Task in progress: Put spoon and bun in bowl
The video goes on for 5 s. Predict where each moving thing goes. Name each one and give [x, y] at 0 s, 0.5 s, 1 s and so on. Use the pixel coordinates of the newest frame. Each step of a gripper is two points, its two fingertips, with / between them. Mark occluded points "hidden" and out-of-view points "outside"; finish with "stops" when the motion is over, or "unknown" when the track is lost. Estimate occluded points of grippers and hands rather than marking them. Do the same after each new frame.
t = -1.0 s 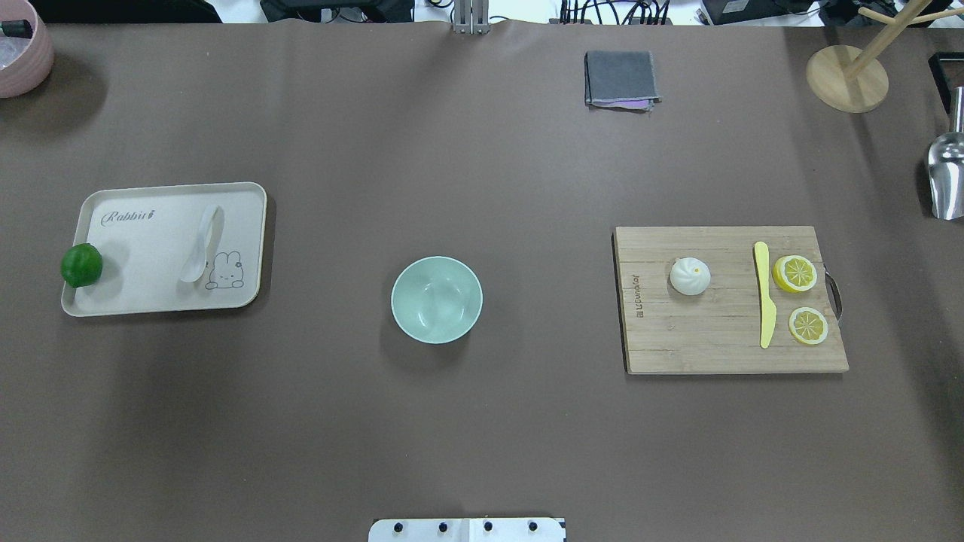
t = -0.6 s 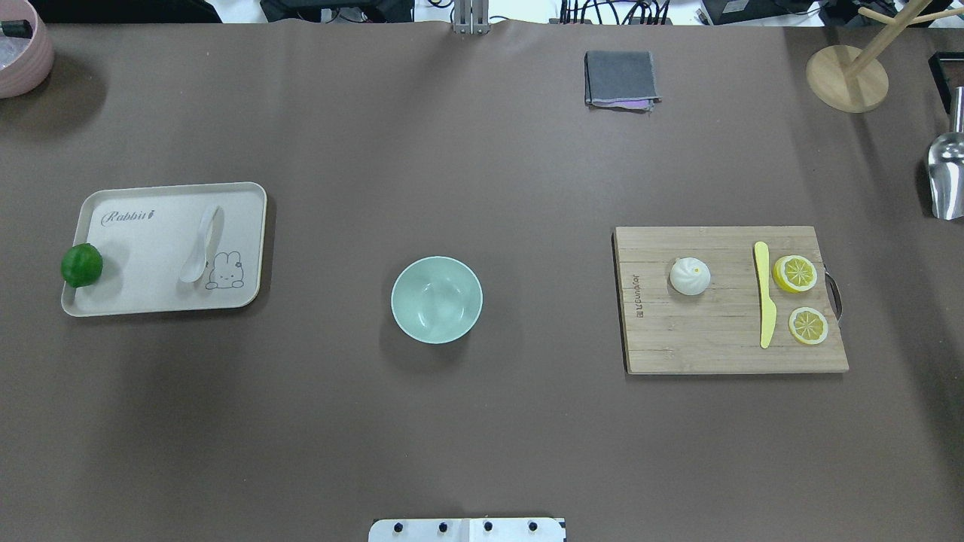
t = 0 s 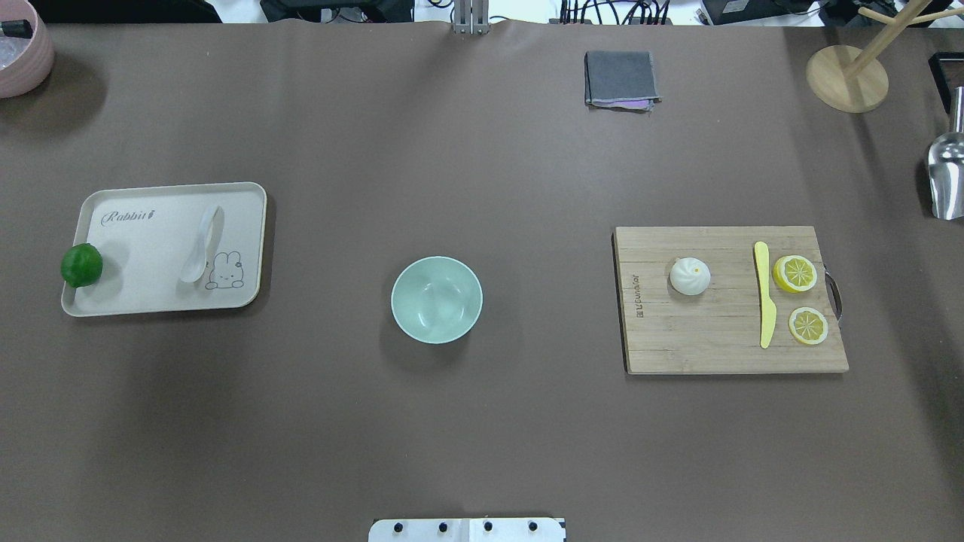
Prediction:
white ceramic spoon: [200, 247] [200, 247] [200, 247] [200, 247] [200, 247] [200, 247] [200, 247] [200, 247] [207, 243] [242, 243] [314, 259]
robot's left gripper: outside outside outside outside outside [53, 184]/[105, 191] [146, 206]/[191, 215] [178, 227]/[217, 237] [202, 240]/[213, 244] [264, 226]/[274, 229] [403, 273]/[414, 275]
robot's right gripper: outside outside outside outside outside [873, 213]/[924, 213] [750, 216]/[800, 220] [704, 229]/[755, 231] [699, 231]/[747, 232] [692, 240]/[734, 240] [679, 262]/[724, 261]

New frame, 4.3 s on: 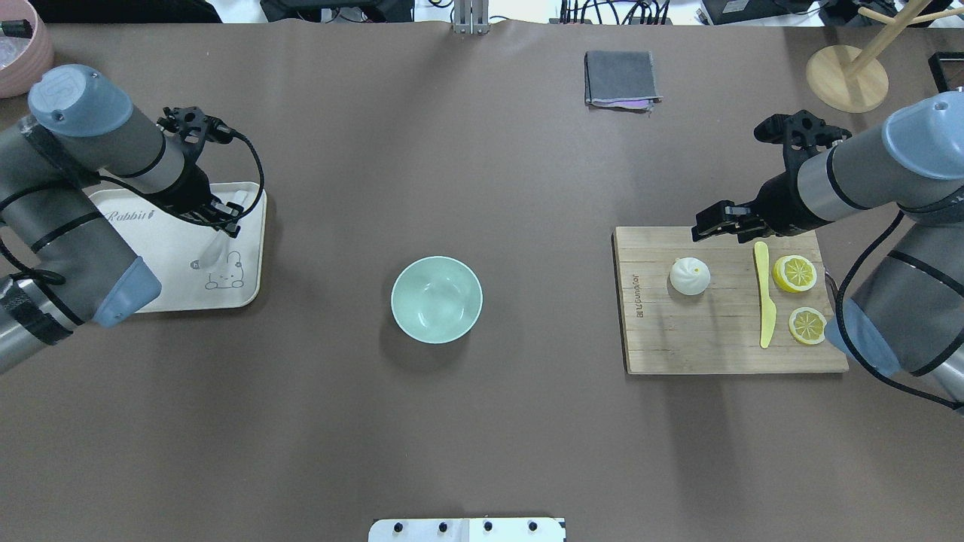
white ceramic spoon: [217, 238] [289, 254] [361, 269] [433, 285] [438, 287] stops
white steamed bun: [690, 275] [690, 275] [690, 275] [690, 275] [653, 263] [589, 258] [464, 275] [437, 308] [437, 322] stops
robot's left gripper: [226, 230]/[236, 233] [364, 253]/[375, 255] [430, 289]/[441, 291] [427, 275]/[451, 281] [409, 249]/[461, 259] [295, 179]/[346, 183] [157, 143]/[201, 148] [132, 141]/[176, 144] [56, 136]/[100, 143] outside outside
robot's right gripper: [696, 235]/[739, 236] [684, 255]/[729, 254] [676, 270]/[720, 268] [673, 275]/[717, 273] [679, 273]/[695, 273] [594, 250]/[602, 251] [462, 272]/[468, 274] [422, 262]/[449, 270] [564, 229]/[621, 239] [774, 191]/[831, 188] [945, 185]/outside

